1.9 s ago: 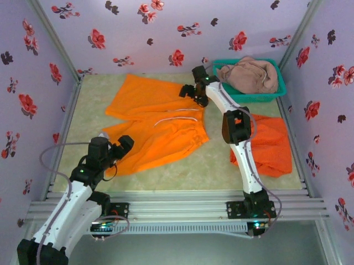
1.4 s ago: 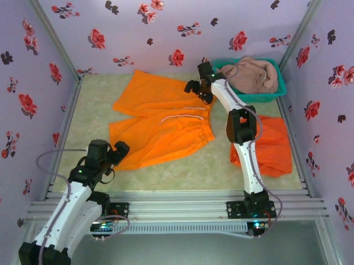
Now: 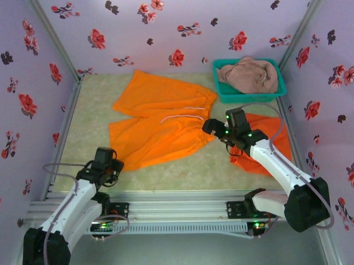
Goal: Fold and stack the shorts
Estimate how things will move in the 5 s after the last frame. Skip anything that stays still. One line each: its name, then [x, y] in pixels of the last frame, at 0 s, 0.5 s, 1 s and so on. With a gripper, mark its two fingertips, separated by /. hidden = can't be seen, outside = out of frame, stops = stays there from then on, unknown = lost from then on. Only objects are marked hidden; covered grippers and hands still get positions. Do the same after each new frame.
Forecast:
bright orange shorts: [159, 120] [159, 120] [159, 120] [159, 116] [159, 114] [153, 124] [155, 121] [158, 117] [159, 116] stops
robot's left gripper: [118, 170]/[120, 165] [118, 163]/[118, 163] [118, 163]/[118, 163] [112, 152]/[112, 152] [94, 134]/[94, 134] [91, 117]/[91, 117] [109, 88]/[109, 88] [125, 77]/[125, 77] [134, 75]/[137, 74] [117, 75]/[133, 65] [130, 116]/[142, 105]
robot's right gripper: [206, 127]/[222, 135] [206, 134]/[217, 142] [207, 135]/[213, 140] [212, 133]/[212, 133] [214, 128]/[215, 129] [213, 133]/[213, 134] [213, 135]/[213, 136] [215, 129]/[215, 129] [215, 121]/[218, 126] [207, 103]/[219, 118] [187, 122]/[200, 133]

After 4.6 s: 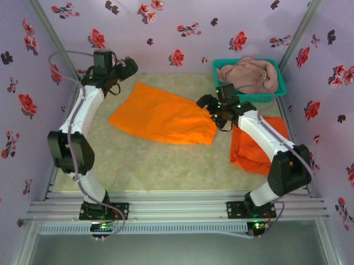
bright orange shorts: [160, 116] [161, 118] [161, 124] [156, 134] [156, 134] [156, 134] [156, 134] [162, 133] [187, 132] [194, 132] [190, 132]
robot's left gripper: [117, 76]/[133, 66] [130, 120]/[143, 109] [125, 133]/[136, 122] [111, 138]/[123, 127] [118, 137]/[129, 128] [120, 140]/[131, 131] [120, 140]/[131, 131] [118, 140]/[130, 131] [117, 138]/[129, 130] [117, 139]/[129, 130] [118, 141]/[129, 133]
robot's right gripper: [201, 105]/[214, 119] [187, 124]/[200, 135] [186, 130]/[201, 139] [200, 127]/[217, 133] [204, 131]/[220, 136] [196, 133]/[209, 136] [198, 136]/[207, 138] [207, 133]/[208, 133] [231, 113]/[232, 113] [230, 102]/[231, 101] [196, 107]/[197, 106]

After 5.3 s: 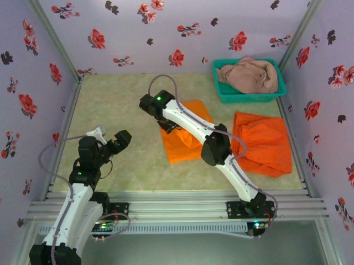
robot's left gripper: [118, 141]/[129, 132] [122, 136]/[131, 127] [161, 123]/[169, 115] [172, 133]/[182, 126] [163, 144]/[174, 138] [173, 128]/[187, 123] [178, 148]/[193, 145] [162, 152]/[178, 150] [171, 136]/[186, 134] [169, 145]/[182, 142] [169, 145]/[182, 141]
robot's right gripper: [174, 128]/[183, 121] [164, 119]/[181, 119] [185, 123]/[201, 129] [199, 129]/[214, 138] [202, 129]/[217, 137] [213, 124]/[232, 128] [213, 123]/[232, 127] [203, 129]/[219, 132] [199, 129]/[215, 131] [198, 129]/[212, 131] [195, 132]/[208, 134]

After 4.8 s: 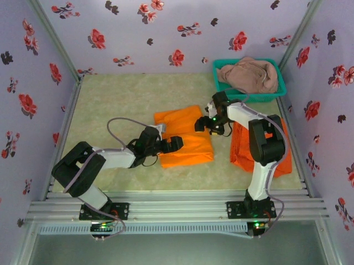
bright orange shorts: [184, 137] [184, 137] [183, 137] [194, 135] [208, 133] [227, 131] [247, 128] [255, 127] [257, 128] [257, 131] [256, 134]
robot's left gripper: [169, 145]/[182, 141] [169, 145]/[182, 141] [168, 145]/[181, 141] [162, 139]/[176, 136] [152, 140]/[166, 136] [151, 141]/[164, 138] stops
robot's right gripper: [197, 131]/[209, 134] [194, 133]/[205, 135] [198, 135]/[202, 136] [204, 128]/[204, 128] [218, 122]/[219, 122] [236, 119]/[237, 119] [253, 114]/[254, 114] [266, 113]/[267, 113] [275, 115]/[276, 115] [278, 121]/[293, 120] [245, 106]/[263, 115]

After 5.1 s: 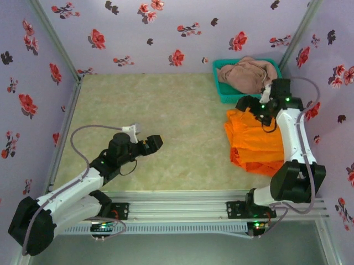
robot's left gripper: [149, 141]/[162, 137] [148, 140]/[161, 137] [145, 138]/[158, 137] [143, 138]/[157, 137] [143, 139]/[157, 138] [143, 141]/[156, 140] [142, 140]/[155, 140] [141, 141]/[153, 140] [140, 144]/[153, 143] [139, 150]/[153, 147] [140, 149]/[153, 146]
robot's right gripper: [238, 108]/[255, 118] [227, 134]/[240, 146] [233, 101]/[251, 109] [229, 111]/[248, 117] [217, 112]/[233, 119] [214, 119]/[228, 126] [223, 100]/[240, 106] [239, 71]/[260, 75] [241, 62]/[259, 67] [245, 65]/[256, 69] [249, 65]/[250, 66]

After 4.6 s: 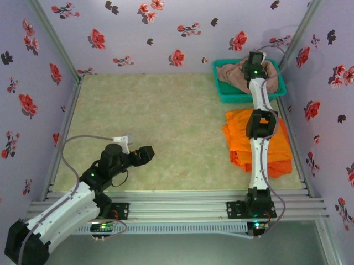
dusty pink shorts: [250, 76] [249, 75] [236, 52] [215, 41] [145, 104] [148, 125] [149, 138] [148, 138] [148, 138] [149, 135] [154, 129]
robot's left gripper: [139, 151]/[153, 148] [139, 149]/[153, 145] [136, 149]/[148, 146] [135, 149]/[146, 147] [133, 149]/[144, 147] [116, 149]/[129, 141] [108, 154]/[123, 141] [118, 123]/[133, 111] [128, 123]/[136, 118] [128, 102]/[128, 102] [109, 69]/[109, 69]
robot's right gripper: [248, 66]/[255, 69] [248, 61]/[248, 62] [233, 20]/[234, 20] outside [164, 67]/[165, 66] [190, 133]/[200, 130] [191, 126]/[209, 127] [184, 129]/[202, 131] [188, 133]/[189, 133] [181, 107]/[182, 107] [204, 146]/[207, 146]

